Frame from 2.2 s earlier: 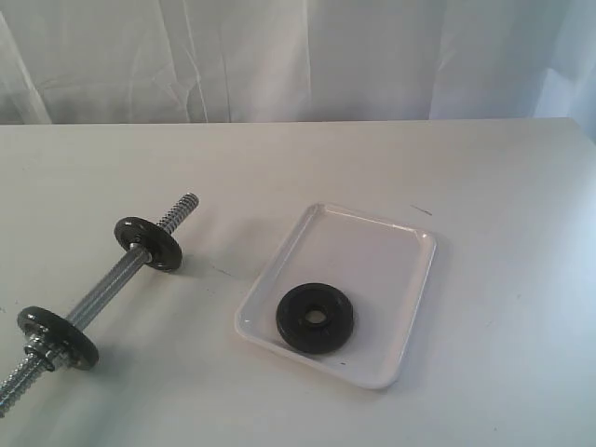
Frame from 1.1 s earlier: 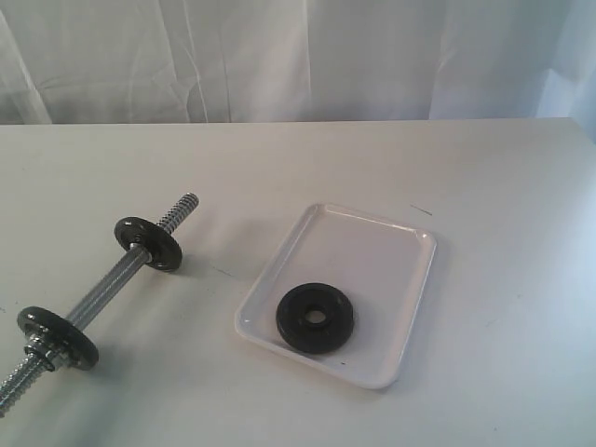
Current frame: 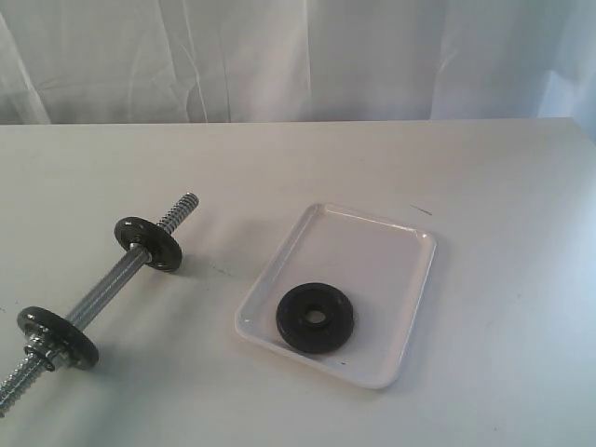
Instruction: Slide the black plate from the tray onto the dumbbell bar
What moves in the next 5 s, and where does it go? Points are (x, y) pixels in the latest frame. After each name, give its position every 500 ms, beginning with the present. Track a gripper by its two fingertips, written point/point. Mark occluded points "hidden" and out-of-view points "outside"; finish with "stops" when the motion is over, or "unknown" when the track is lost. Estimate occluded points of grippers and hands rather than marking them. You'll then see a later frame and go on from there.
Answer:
chrome dumbbell bar with black plates: (101, 296) (101, 296) (101, 296) (101, 296) (101, 296) (101, 296) (101, 296) (102, 301) (108, 307) (125, 309) (125, 309)
robot's left gripper: outside outside outside outside (98, 258)/(110, 262) (99, 270)/(160, 292) (107, 279)/(161, 301) (125, 286)/(149, 295) (133, 291)/(155, 303) (153, 285)/(171, 300) (151, 290)/(169, 306)
robot's right gripper: outside outside outside (502, 273)/(502, 273) (505, 316)/(505, 316) (502, 314)/(502, 314) (501, 314)/(501, 314) (500, 315)/(500, 315) (497, 311)/(497, 311) (495, 307)/(495, 307) (453, 306)/(453, 306)

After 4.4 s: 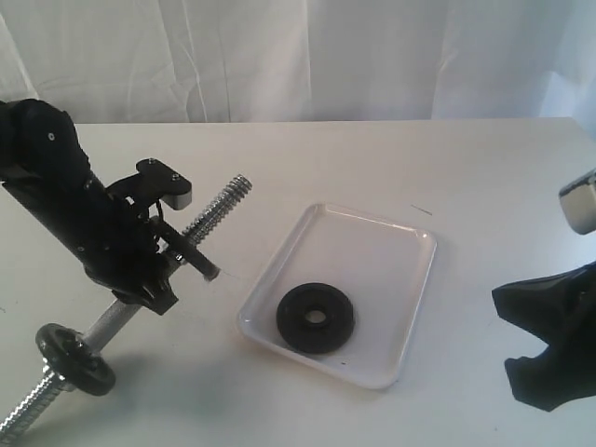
black weight plate: (315, 318) (315, 318) (315, 318) (315, 318) (315, 318) (315, 318) (314, 317) (313, 316) (313, 317) (323, 312) (340, 305)
robot's right gripper: (495, 305)/(496, 305) (467, 319)/(467, 319) (376, 262)/(377, 262) (279, 333)/(322, 275) (284, 337)/(335, 290) (285, 343)/(336, 297) (286, 348)/(337, 301) (284, 346)/(336, 300) (283, 356)/(341, 305) (283, 354)/(340, 306) (298, 357)/(352, 309)

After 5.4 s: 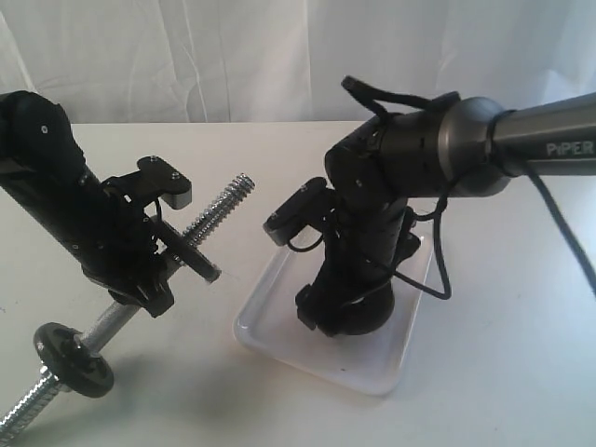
black weight plate: (354, 300) (362, 264) (349, 221) (321, 172) (311, 176) (301, 180) (292, 183) (291, 182) (289, 181) (287, 180) (284, 183)
chrome dumbbell bar with black plates: (126, 308) (131, 310) (149, 313) (156, 315) (157, 314) (159, 314) (161, 314) (164, 312) (168, 311) stops
robot's left gripper: (153, 290)/(170, 306) (156, 291)/(173, 307) (177, 297)/(191, 314) (192, 304)/(201, 324) (193, 304)/(202, 325) (193, 304)/(201, 324) (192, 302)/(202, 321) (192, 300)/(204, 318) (199, 298)/(212, 314) (203, 294)/(217, 310) (203, 294)/(217, 310)
robot's right gripper: (325, 330)/(378, 276) (332, 294)/(392, 253) (322, 227)/(373, 223) (296, 171)/(333, 189) (293, 176)/(330, 197) (267, 177)/(306, 198) (264, 177)/(303, 198) (264, 172)/(303, 195) (262, 164)/(301, 189) (260, 168)/(299, 198) (260, 167)/(299, 197)

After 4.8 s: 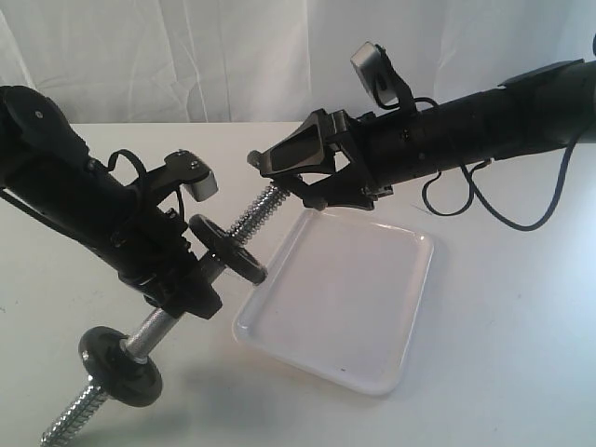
black weight plate: (286, 180) (281, 187) (276, 194) (264, 210) (250, 229) (245, 232) (240, 234) (237, 236) (238, 232) (242, 212) (253, 193)
chrome dumbbell bar with black plates: (172, 309) (172, 310) (172, 310) (173, 311) (174, 312) (174, 311) (173, 309) (173, 308) (175, 304) (183, 277) (201, 249)
robot's left gripper: (203, 294)/(217, 310) (203, 294)/(217, 310) (203, 295)/(217, 311) (205, 296)/(218, 311) (205, 296)/(219, 312) (206, 297)/(220, 313) (204, 292)/(219, 307) (204, 291)/(219, 306) (204, 290)/(219, 304) (210, 253)/(230, 263) (239, 204)/(258, 210)
robot's right gripper: (260, 167)/(299, 197) (258, 170)/(297, 199) (243, 186)/(287, 211) (239, 202)/(279, 230) (221, 219)/(265, 244) (222, 221)/(268, 250) (230, 221)/(276, 251) (281, 191)/(320, 229) (337, 194)/(337, 194) (399, 231)/(399, 231) (416, 238)/(416, 238)

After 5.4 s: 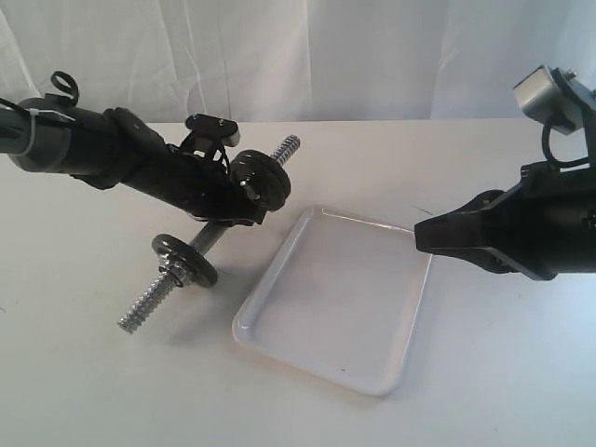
black weight plate: (264, 178) (264, 183) (266, 190) stops
robot's left gripper: (241, 210)/(261, 215) (241, 213)/(261, 218) (242, 223)/(261, 227) (242, 223)/(262, 227) (242, 199)/(273, 204) (241, 202)/(275, 208) (231, 190)/(278, 204) (140, 183)/(142, 184) (64, 171)/(68, 173) outside outside
robot's right gripper: (416, 237)/(416, 237) (416, 238)/(416, 238) (414, 240)/(414, 240) (414, 240)/(414, 240) (414, 240)/(414, 240) (414, 240)/(414, 240) (414, 240)/(414, 240) (465, 195)/(465, 195) (481, 178)/(482, 178) stops

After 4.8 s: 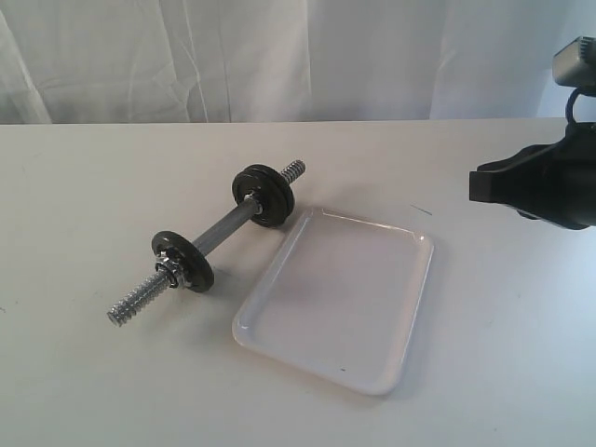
robot's right gripper: (481, 178)/(482, 178) (481, 178)/(482, 178) (481, 178)/(482, 178) (481, 178)/(482, 178) (482, 178)/(482, 178) (482, 178)/(482, 178) (482, 178)/(482, 178) (482, 178)/(482, 178) (484, 176)/(484, 176) (520, 121)/(520, 121) (541, 108)/(541, 108)

